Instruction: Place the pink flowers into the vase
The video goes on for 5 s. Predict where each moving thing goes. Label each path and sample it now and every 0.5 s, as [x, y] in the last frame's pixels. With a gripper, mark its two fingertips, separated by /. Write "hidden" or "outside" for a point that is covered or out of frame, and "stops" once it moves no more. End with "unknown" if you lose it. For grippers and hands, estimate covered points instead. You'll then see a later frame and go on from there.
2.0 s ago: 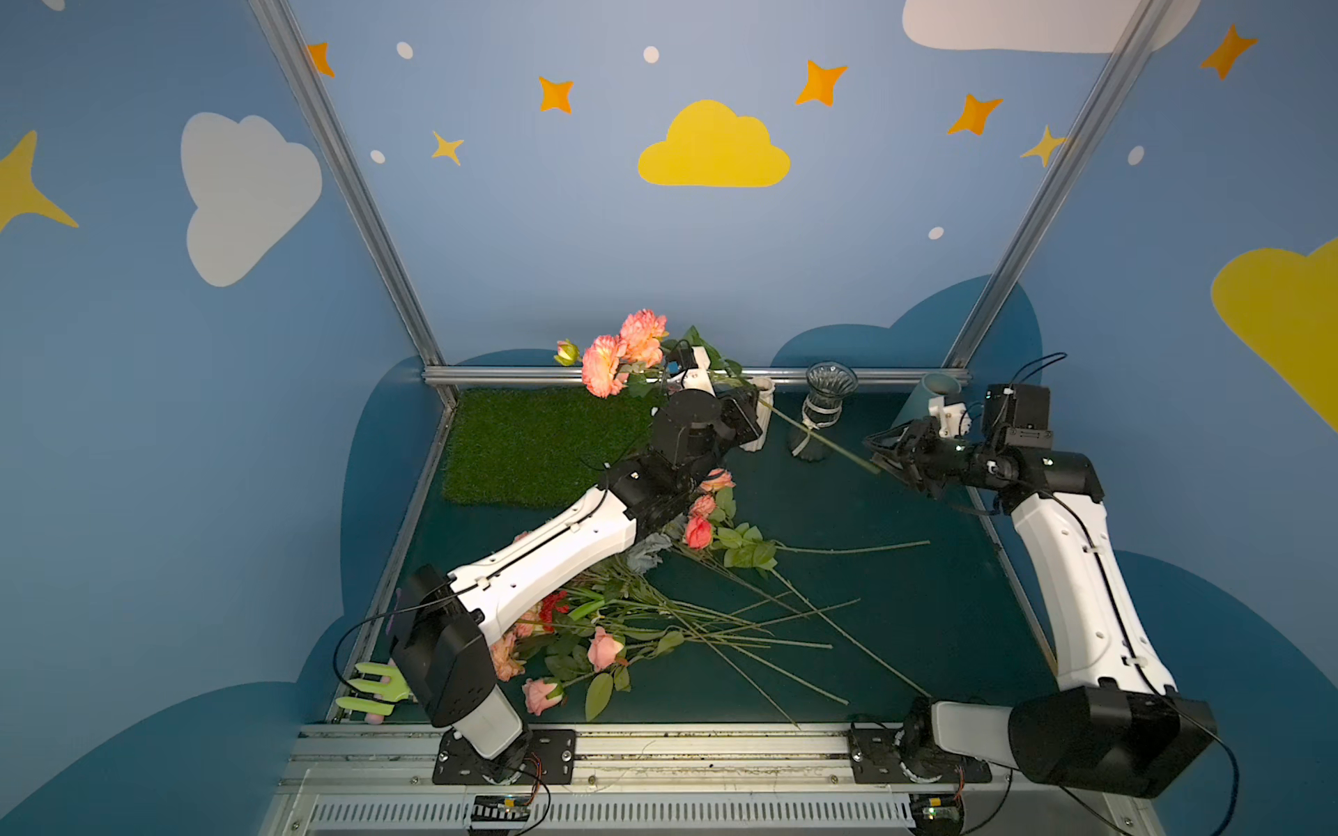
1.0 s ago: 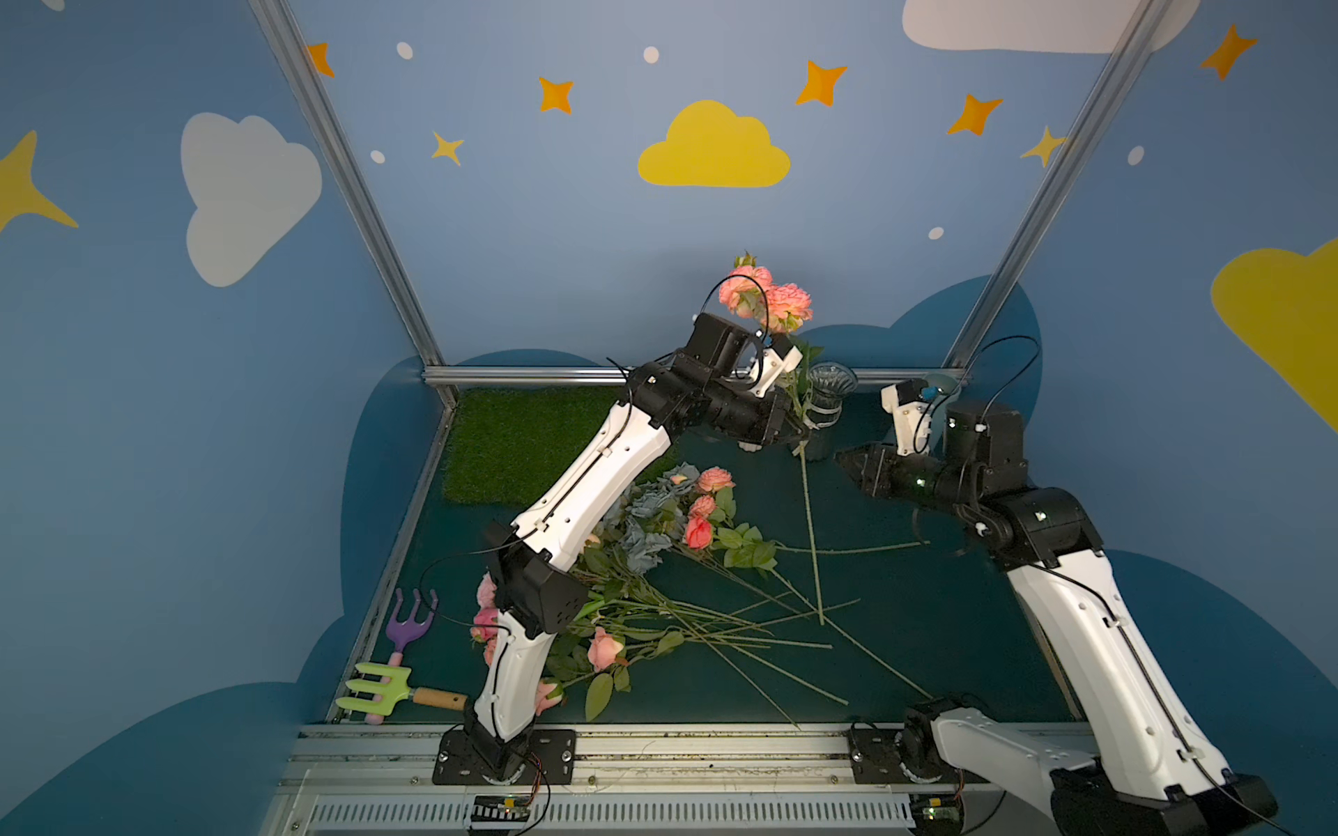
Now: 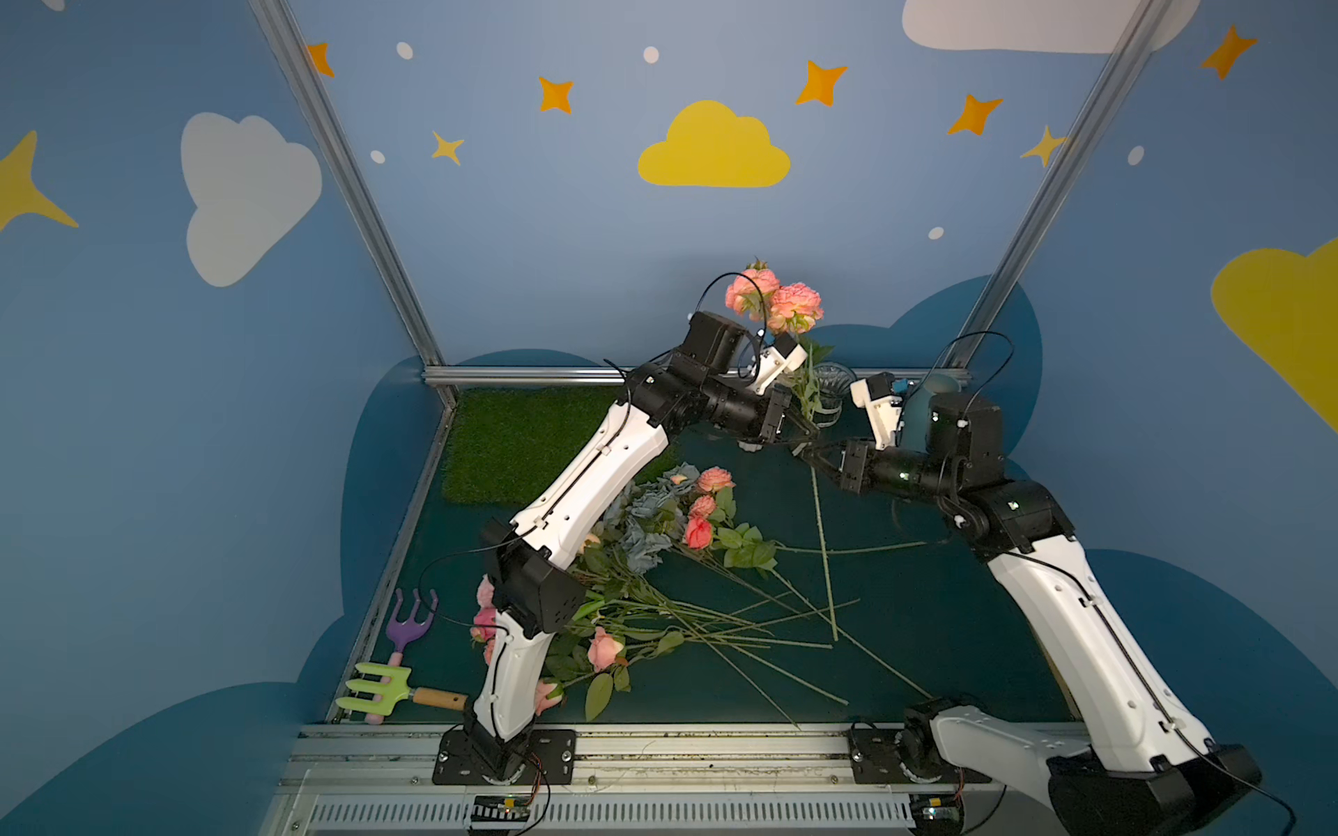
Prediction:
pink double-bloom flower with bud: [795, 395] [805, 393] [884, 343] [964, 293] [1026, 210] [1019, 181] [974, 199] [964, 221] [965, 229] [965, 243] [979, 265]
left gripper: [813, 431]/[809, 439] [824, 426]/[815, 449] [764, 451]/[759, 477] [705, 477]/[702, 504] [699, 472]/[698, 498] [698, 470]/[698, 495] [701, 470]/[701, 495] [707, 475]/[706, 498] stops
right gripper: [809, 454]/[813, 466] [811, 456]/[815, 464] [859, 424]/[863, 433] [907, 393]/[912, 401] [940, 366]/[946, 373] [943, 362]/[950, 367] [930, 369]/[939, 373] [929, 371]/[938, 375] [930, 372]/[939, 376] [927, 378]/[936, 382] [919, 394]/[928, 398]

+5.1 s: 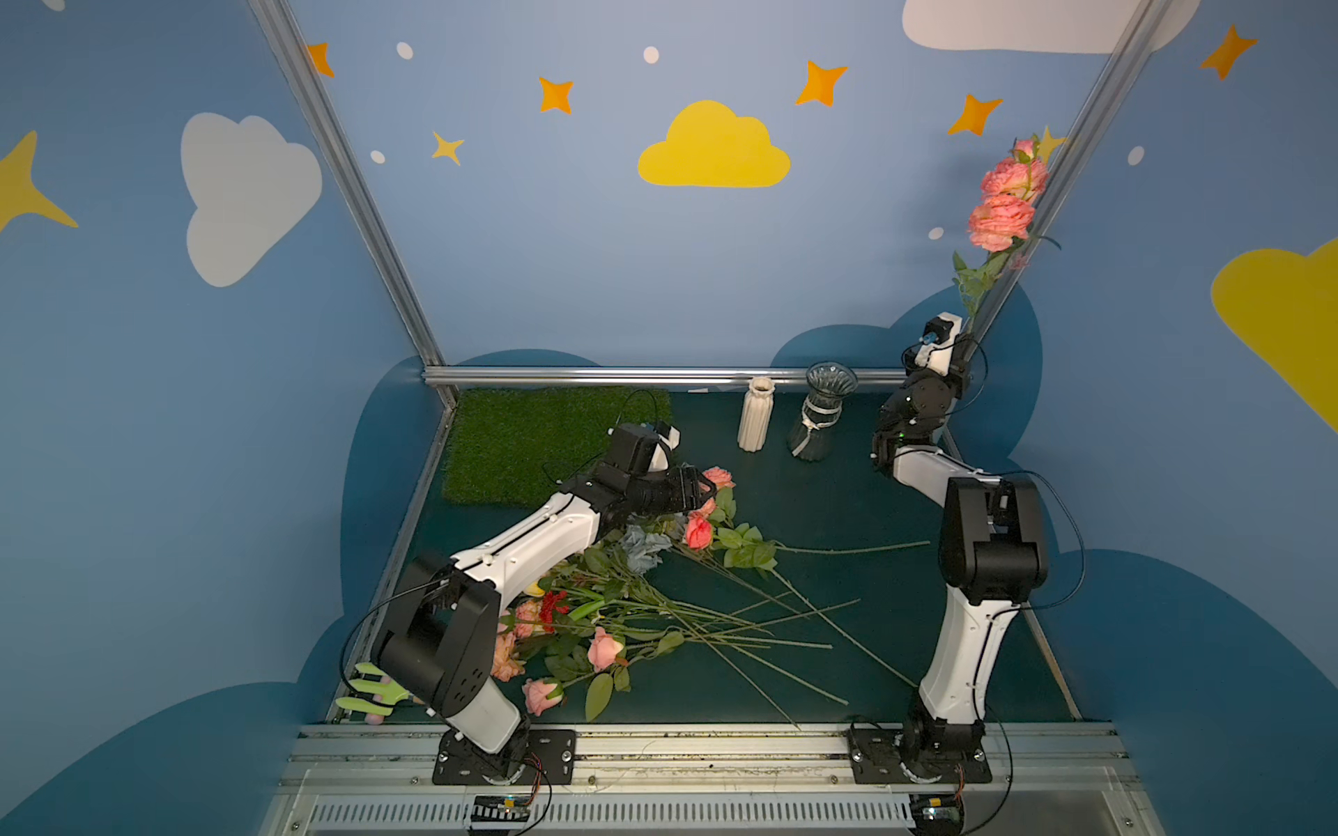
pink double-bloom flower with bud: [983, 270] [989, 295] [979, 286] [961, 286] stops
left gripper: [715, 479]/[713, 500] [717, 479]/[715, 500] [713, 477]/[711, 499] [703, 469]/[703, 494] [694, 470]/[694, 496] [695, 465]/[695, 492] [699, 457]/[699, 484] [700, 456]/[700, 483] [700, 459]/[700, 486] [697, 460]/[697, 487] [686, 461]/[686, 489]
right gripper: [918, 397]/[926, 401] [914, 408]/[922, 412] [903, 397]/[915, 405] [860, 354]/[869, 380] [867, 310]/[870, 341] [911, 289]/[911, 322] [917, 273]/[919, 308] [909, 253]/[913, 292] [882, 244]/[886, 285] [876, 239]/[878, 281] [850, 274]/[855, 315]

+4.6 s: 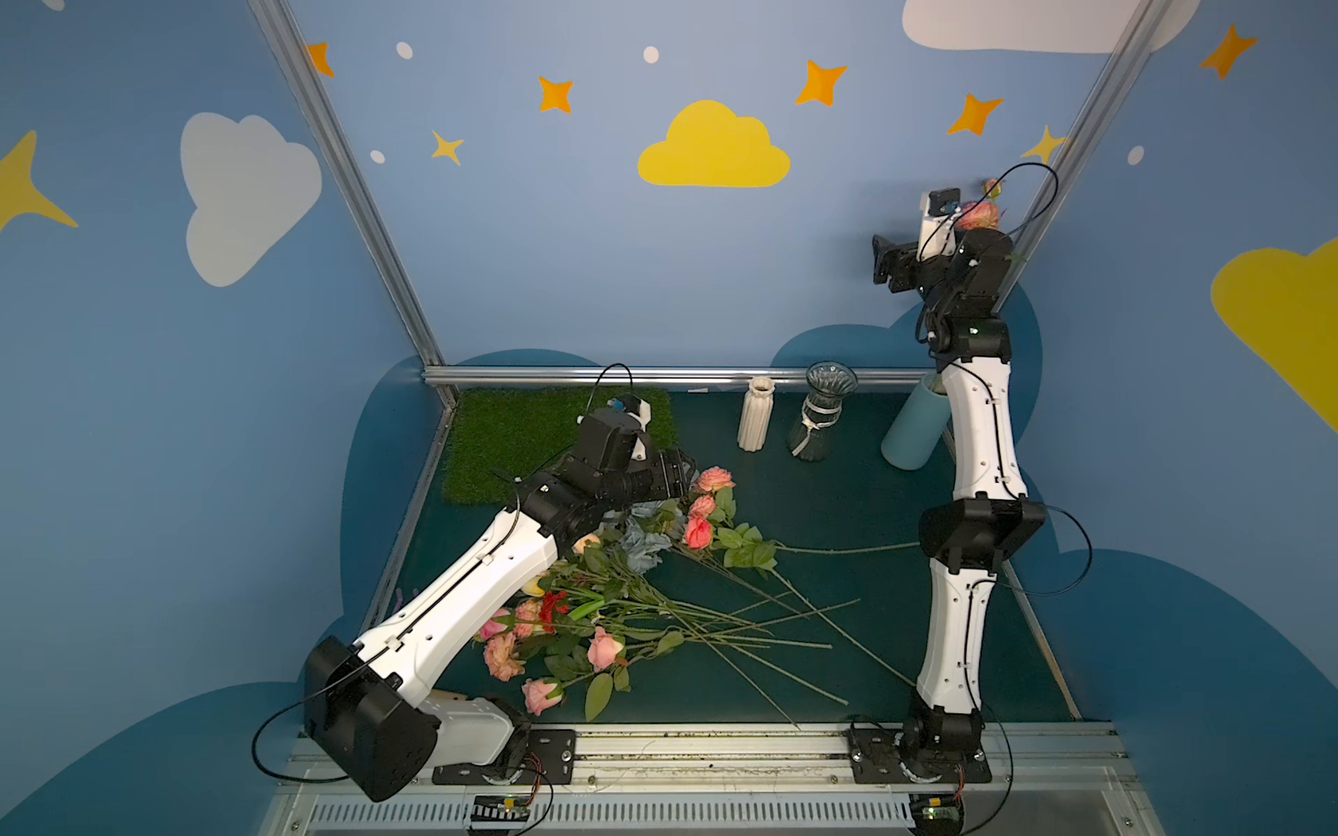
left gripper: [696, 460]/[696, 487] [684, 462]/[684, 489] [671, 464]/[671, 491] [659, 466]/[659, 493] [683, 494]/[678, 519] [688, 514]/[677, 537] [654, 506]/[648, 529] [652, 497]/[646, 522] [650, 495]/[646, 521] stops
right gripper: [876, 238]/[878, 280] [844, 283]/[849, 323] [812, 327]/[819, 366] [780, 372]/[790, 410] [787, 482]/[795, 516] [782, 531]/[792, 564] [801, 522]/[811, 552] [807, 535]/[822, 562] [801, 539]/[816, 564] [804, 539]/[810, 549] [807, 533]/[811, 542]

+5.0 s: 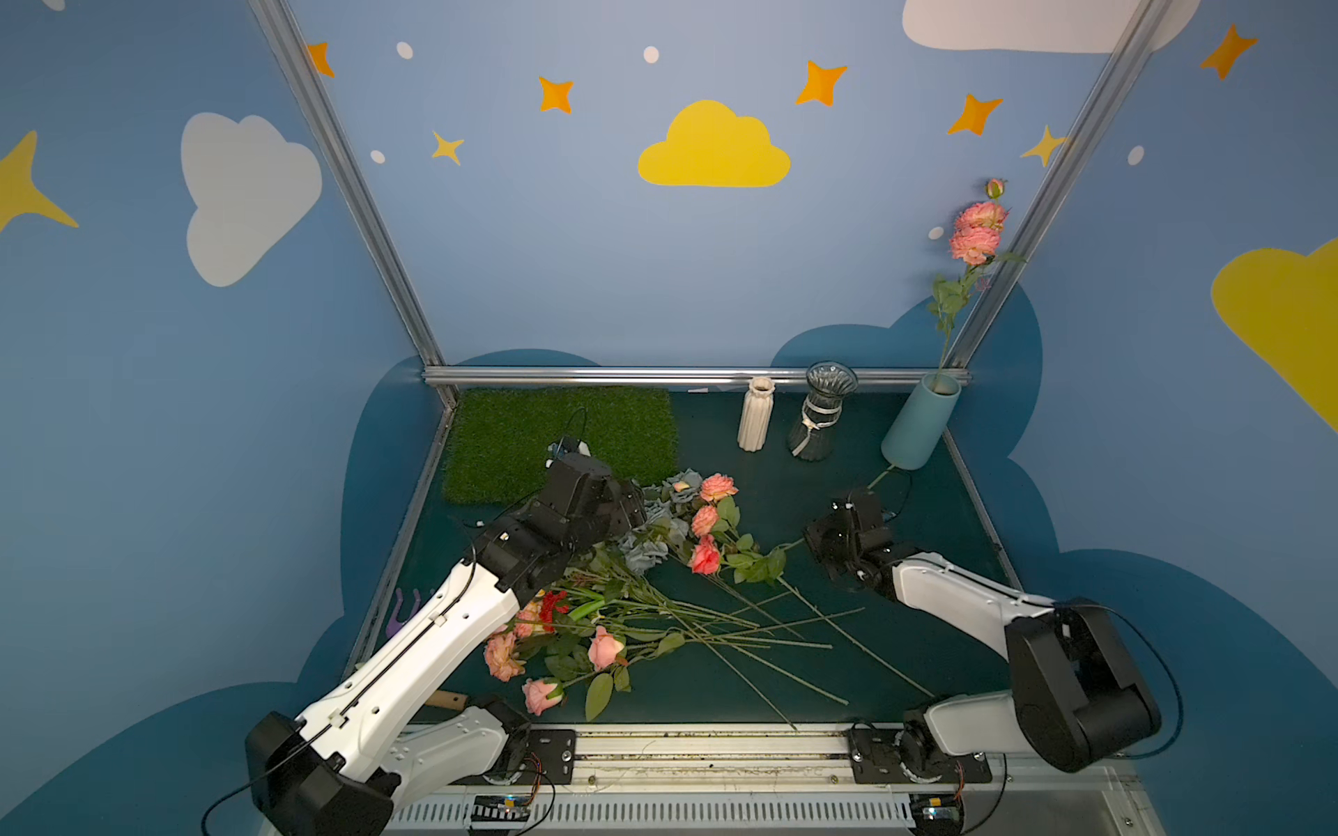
pink single long-stem rose: [773, 541] [779, 509] [796, 470] [797, 445] [765, 443] [749, 466] [740, 501] [731, 524] [719, 513] [707, 503] [692, 517]
left gripper: [642, 491]/[642, 518] [663, 488]/[663, 515] [722, 482]/[723, 509] [759, 474]/[759, 500] [738, 440]/[734, 468] [734, 428]/[729, 453] [738, 428]/[734, 446] [737, 426]/[735, 438] [726, 418]/[723, 429] [715, 410]/[711, 419] [712, 426]/[706, 433]
right gripper: [807, 533]/[811, 541] [809, 499]/[814, 507] [813, 460]/[820, 466] [804, 430]/[810, 437] [778, 415]/[781, 424] [760, 424]/[762, 434] [746, 446]/[747, 455] [737, 463]/[738, 473] [739, 469]/[746, 483] [741, 474]/[755, 492] [743, 500]/[758, 522]

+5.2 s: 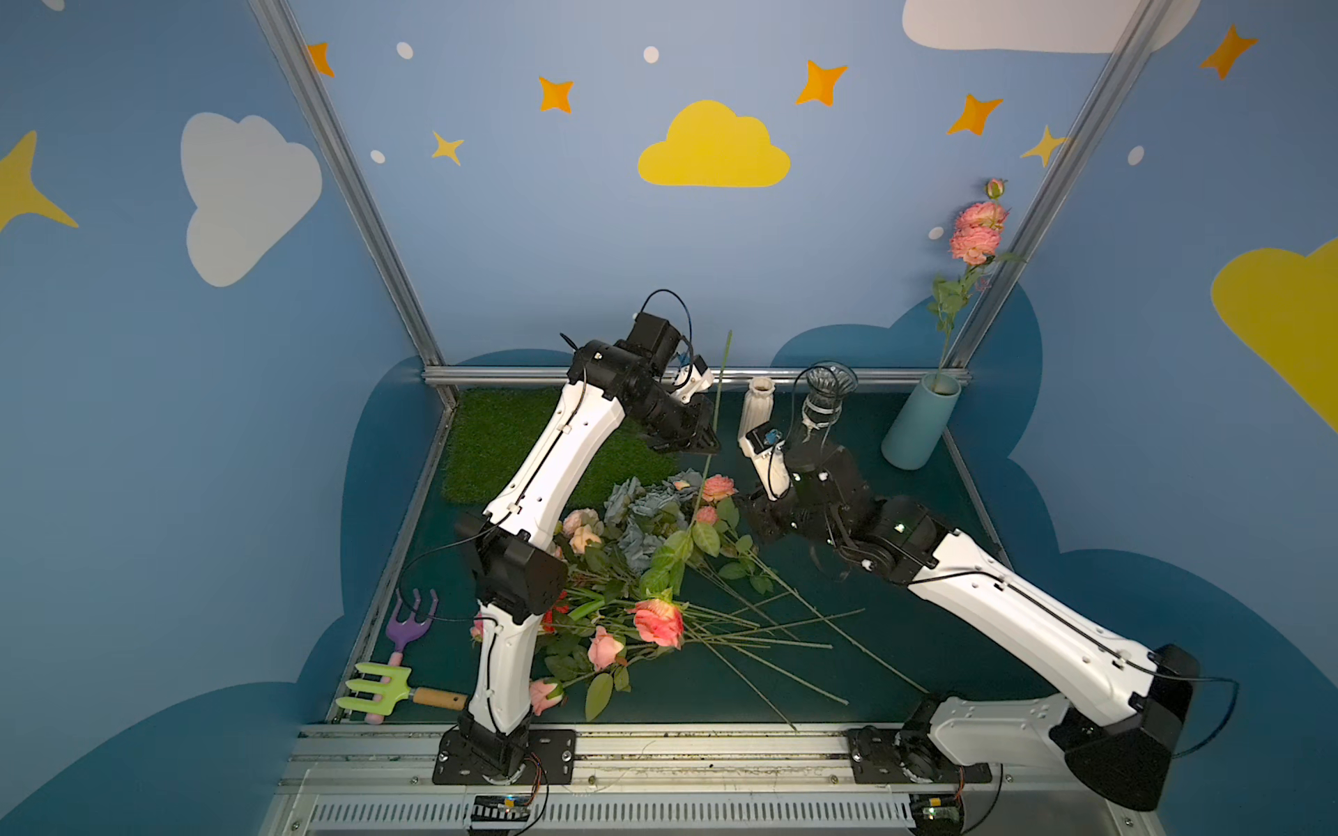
pink single long-stem rose: [686, 531] [682, 537] [670, 553] [658, 556] [646, 540] [638, 515] [639, 520] [641, 528] [643, 530] [641, 529] [642, 509]
left gripper: [715, 441]/[707, 447] [713, 445]/[705, 451] [713, 462]/[703, 470] [712, 470]/[702, 479] stops
right gripper: [744, 516]/[757, 539] [717, 527]/[730, 548] [687, 537]/[700, 555] [667, 536]/[679, 553] [662, 516]/[674, 535] [654, 509]/[665, 529] [655, 509]/[666, 529] [653, 512]/[666, 530] [654, 511]/[667, 530] [658, 508]/[671, 527] [651, 499]/[660, 514]

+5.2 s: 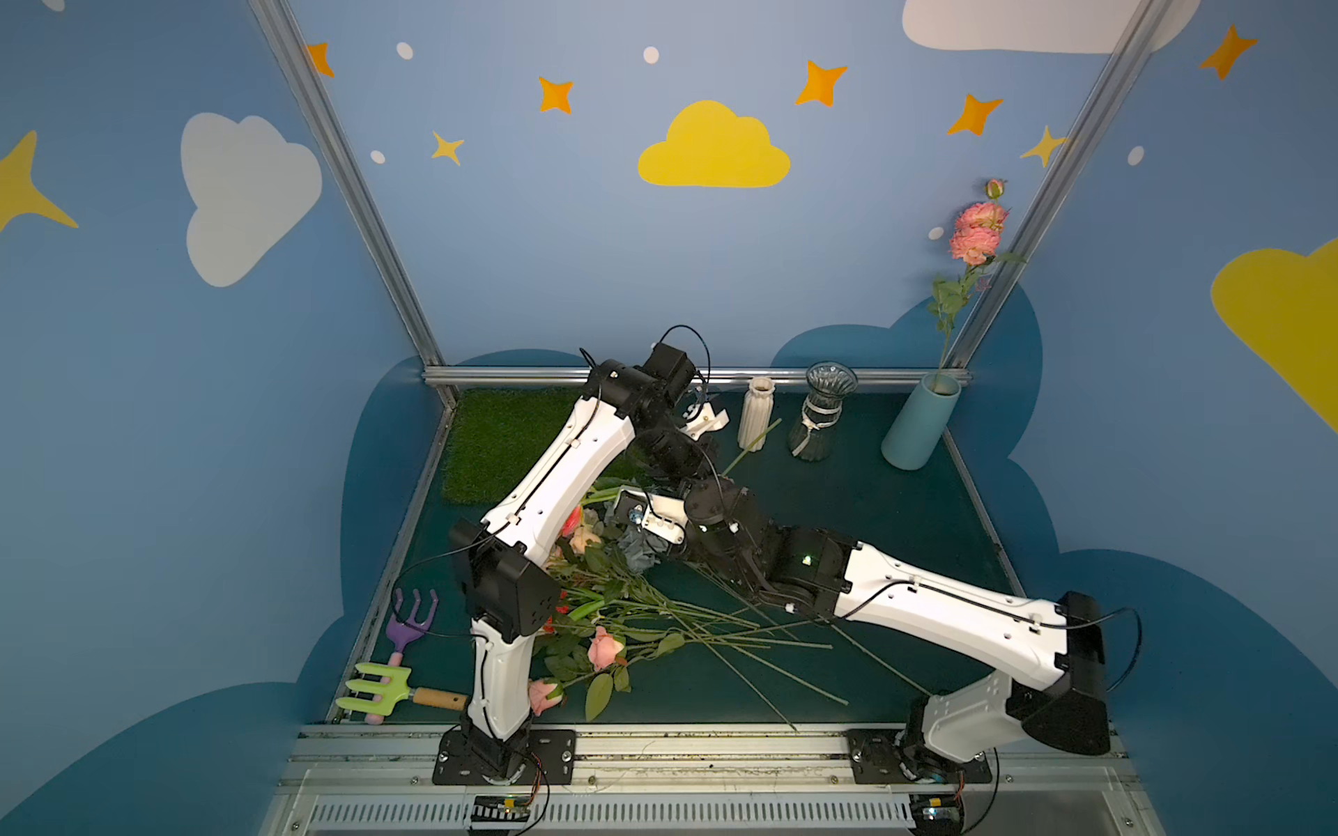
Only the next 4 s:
pink single long-stem rose: [642, 495] [664, 483] [749, 415] [897, 283] [931, 255] [954, 270] [983, 292] [987, 312] [988, 311]
left gripper: [717, 477]/[709, 483] [692, 418]/[678, 454] [629, 407]/[628, 434] [607, 448]/[608, 473] [610, 452]/[613, 477] [614, 451]/[616, 477] [613, 451]/[615, 477] [613, 453]/[615, 478] [596, 455]/[598, 480]
right gripper: [648, 493]/[654, 506] [664, 475]/[668, 484] [738, 433]/[744, 440] [876, 370]/[884, 375] [905, 356]/[913, 360] [914, 365]/[922, 370] [919, 378]/[927, 382] [918, 387]/[928, 391] [842, 395]/[850, 418]

